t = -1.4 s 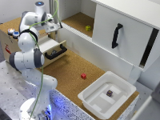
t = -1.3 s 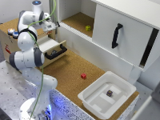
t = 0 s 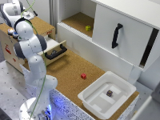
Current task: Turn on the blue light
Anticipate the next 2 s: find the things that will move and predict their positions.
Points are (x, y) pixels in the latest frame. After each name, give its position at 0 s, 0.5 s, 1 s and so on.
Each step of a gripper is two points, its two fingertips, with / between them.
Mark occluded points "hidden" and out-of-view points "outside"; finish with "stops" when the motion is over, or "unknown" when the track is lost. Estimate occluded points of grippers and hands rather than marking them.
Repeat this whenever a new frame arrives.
gripper: (22, 23)/(15, 26) (19, 25)/(17, 26) (17, 28)/(17, 28) (17, 28)/(17, 28) (21, 23)/(20, 24)

